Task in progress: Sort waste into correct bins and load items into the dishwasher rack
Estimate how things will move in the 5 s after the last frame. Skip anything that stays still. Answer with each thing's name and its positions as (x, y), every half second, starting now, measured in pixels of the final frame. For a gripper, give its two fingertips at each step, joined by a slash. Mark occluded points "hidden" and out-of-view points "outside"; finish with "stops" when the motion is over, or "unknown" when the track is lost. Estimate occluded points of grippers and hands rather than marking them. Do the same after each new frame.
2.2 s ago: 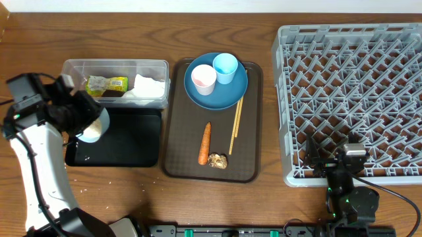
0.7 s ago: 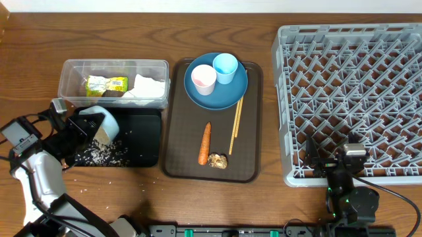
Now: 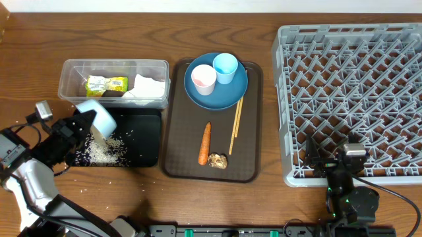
light blue bowl: (97, 118) (92, 117) (92, 117) (89, 118) (88, 118) (88, 119) (93, 120) (116, 120) (138, 120) (167, 128) hidden
robot's left gripper: (95, 113)/(95, 113) (90, 113)/(90, 113) (89, 113)/(89, 113) (86, 112)/(86, 112) (85, 112)/(85, 112) (84, 113)/(84, 112) (86, 113)/(86, 113) (104, 109)/(104, 109) (139, 108)/(139, 108) (181, 123)/(181, 122) (198, 129)/(199, 129)

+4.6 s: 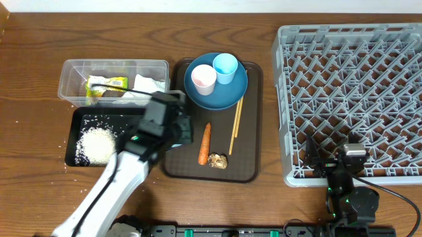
light blue bowl: (173, 130) hidden (185, 130) (183, 129) (181, 129) (181, 128) (180, 127) (180, 124) (182, 119) stops
robot's left gripper: (187, 124)/(187, 124) (196, 129)/(202, 129) (188, 127)/(203, 129) (175, 131)/(205, 137) (186, 135)/(207, 139) (194, 149)/(215, 154) (195, 146)/(215, 150) (196, 142)/(216, 146) (193, 138)/(210, 141) (193, 142)/(210, 146) (195, 144)/(212, 147)

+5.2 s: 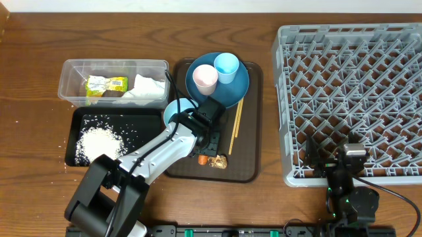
orange carrot: (205, 144) (205, 144) (205, 144) (203, 144) (200, 148) (191, 136) (135, 124) (129, 133) (127, 142) stops
robot's left gripper: (195, 144)/(212, 147) (195, 143)/(212, 147) (197, 140)/(213, 144) (198, 145)/(207, 148) (196, 150)/(201, 152) (188, 133)/(194, 134) (129, 125)/(134, 123) (129, 137)/(134, 135) (119, 144)/(139, 136) (148, 132)/(168, 129) (198, 148)/(214, 160)

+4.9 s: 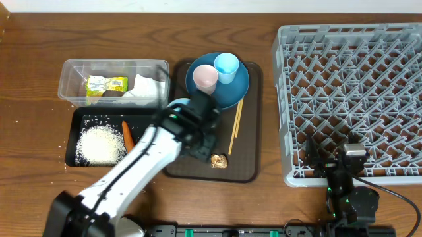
robot's left gripper: (193, 144)/(210, 153) (205, 151)/(219, 172) (210, 149)/(219, 175) (212, 154)/(217, 171) (214, 160)/(216, 167) (213, 145)/(216, 151) (150, 116)/(156, 117) (115, 124)/(120, 123) (99, 135)/(121, 126) (98, 131)/(123, 120) (118, 127)/(138, 117)

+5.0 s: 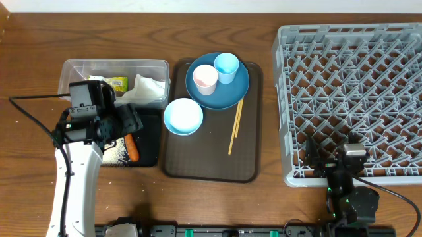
light blue bowl: (183, 117) (183, 117) (183, 117) (185, 121) (188, 125) (188, 125) (195, 132) (202, 137) (206, 140) stops
robot's left gripper: (118, 127)/(138, 117) (145, 124)/(160, 119) (181, 121)/(195, 120) (203, 133)/(214, 134) (203, 128)/(207, 128) (191, 126)/(192, 126) (210, 139)/(210, 139) (215, 146)/(217, 146) (181, 128)/(198, 130) (178, 139)/(195, 141) (188, 141)/(189, 141)

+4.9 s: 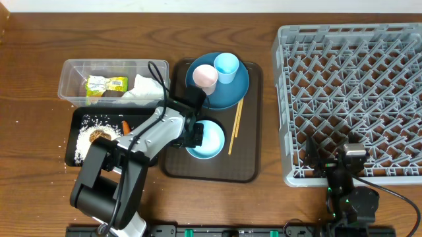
light blue bowl: (205, 139) (206, 133) (207, 127) (206, 119) (224, 105) stops
robot's left gripper: (186, 142)/(189, 142) (189, 139)/(190, 139) (191, 128)/(191, 128) (193, 120)/(194, 120) (215, 103)/(215, 103) (217, 101)/(218, 101) stops
robot's right gripper: (311, 135)/(347, 134) (311, 135)/(347, 134) (311, 135)/(347, 134) (308, 136)/(342, 134) (282, 102)/(303, 85) (244, 98)/(261, 88) (223, 100)/(245, 90) (220, 103)/(235, 98) (220, 105)/(233, 102) (223, 105)/(234, 103) (224, 104)/(234, 102)

